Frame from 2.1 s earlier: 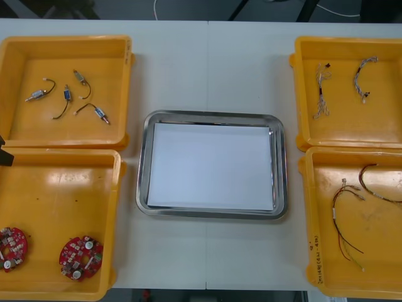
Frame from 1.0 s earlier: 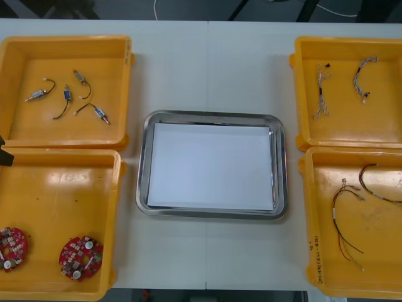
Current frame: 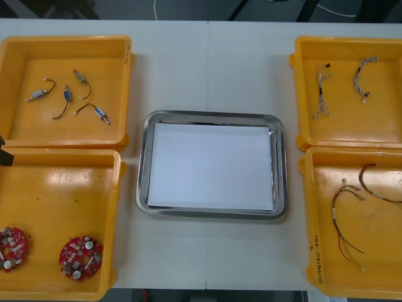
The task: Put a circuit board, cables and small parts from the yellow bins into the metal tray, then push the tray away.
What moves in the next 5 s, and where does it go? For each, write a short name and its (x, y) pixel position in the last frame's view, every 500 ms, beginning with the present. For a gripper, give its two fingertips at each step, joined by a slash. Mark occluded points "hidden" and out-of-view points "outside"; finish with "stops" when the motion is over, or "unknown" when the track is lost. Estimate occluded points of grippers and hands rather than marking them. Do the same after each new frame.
left gripper: (4, 142)/(12, 161) (4, 142)/(12, 161) (4, 142)/(12, 161) (5, 149)/(13, 167) (4, 161)/(11, 178) (2, 173)/(8, 190) (1, 185)/(4, 201) (0, 200)/(2, 214) (0, 217)/(1, 229) (0, 231)/(2, 242) (0, 243)/(8, 253)
right gripper: outside outside outside outside outside outside (373, 182)/(384, 169) (364, 188)/(375, 175) (348, 198)/(359, 185) (344, 200)/(354, 188) (335, 204)/(348, 195)

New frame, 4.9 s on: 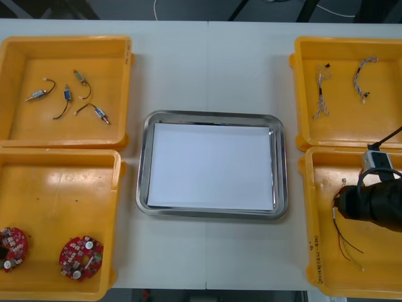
multicoloured branched cable: (343, 219) (343, 219) (343, 219) (343, 219) (343, 219) (343, 219) (343, 219) (342, 219) (342, 219) (345, 228) (356, 228)
left gripper: (0, 242)/(6, 253) (0, 247)/(16, 255) (2, 252)/(21, 260) (1, 257)/(20, 266) (3, 258)/(22, 267) (4, 258)/(24, 267) (6, 257)/(22, 265) (10, 256)/(19, 261) (8, 251)/(14, 254) (1, 234)/(4, 238) outside
right gripper: (335, 203)/(349, 194) (333, 205)/(347, 198) (326, 213)/(343, 207) (323, 216)/(341, 211) (322, 216)/(340, 211) (321, 216)/(339, 211) (322, 215)/(337, 211) (326, 213)/(334, 211) (328, 212)/(333, 211) (331, 220)/(335, 219) (344, 219)/(349, 217)

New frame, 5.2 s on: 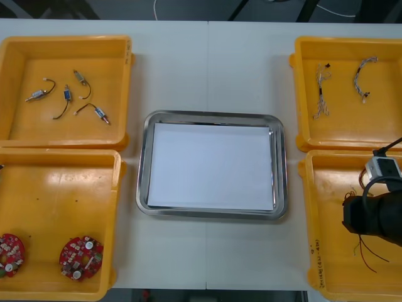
multicoloured branched cable: (362, 226) (396, 220) hidden (400, 148) (395, 152) (394, 153) (393, 151) (393, 148) stops
left gripper: outside outside (0, 237)/(3, 247) (0, 243)/(15, 252) (2, 251)/(21, 261) (2, 258)/(21, 267) (2, 262)/(20, 272) (3, 262)/(22, 271) stops
right gripper: (351, 218)/(355, 216) (392, 215)/(396, 212) outside outside (400, 165)/(401, 163) (399, 163)/(401, 160) (398, 159)/(401, 157) (398, 156)/(401, 154) stops

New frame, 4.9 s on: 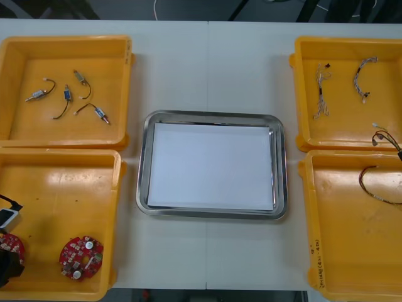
round red circuit board: (6, 255) (6, 256) (5, 257) (4, 253) (1, 235) (15, 222) (39, 209) (43, 215) (46, 213) stops
left gripper: (3, 259)/(22, 269) (7, 258)/(22, 266) (11, 259)/(16, 263) (11, 255)/(16, 258) (7, 235)/(12, 239) (21, 223)/(26, 227) (46, 215)/(51, 218) (50, 220)/(55, 223) (51, 217)/(58, 221) (50, 208)/(61, 214) (48, 199)/(65, 208)

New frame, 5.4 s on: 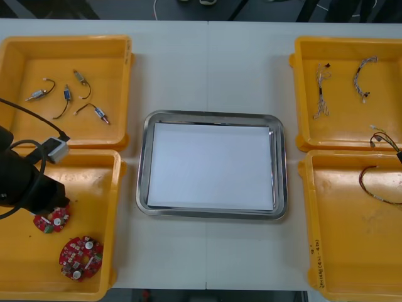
round red circuit board: (50, 213) (50, 213) (50, 213) (50, 213) (50, 213) (50, 213) (50, 213) (50, 214) (50, 214) (50, 213) (38, 201)
left gripper: (46, 192)/(67, 202) (36, 198)/(56, 209) (29, 210)/(48, 222) (31, 216)/(49, 230) (37, 218)/(54, 232) (41, 220)/(59, 234) (42, 221)/(60, 235) (42, 222)/(58, 235) (43, 224)/(54, 232) (45, 225)/(50, 230) (32, 213)/(37, 217)

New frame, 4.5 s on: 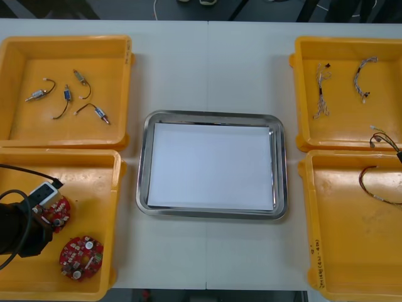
round red circuit board: (50, 213) (38, 201) (45, 187) (67, 170) (88, 154) (116, 155) (145, 161) (174, 167) (175, 174) stops
left gripper: (45, 225)/(50, 230) (32, 213)/(37, 217) (38, 198)/(43, 202) (58, 181)/(63, 186) (78, 165)/(83, 169) (108, 167)/(113, 171) (139, 173)/(145, 177) (171, 179)/(177, 182) (171, 185)/(177, 188) (165, 181)/(185, 194) (168, 184)/(189, 199)

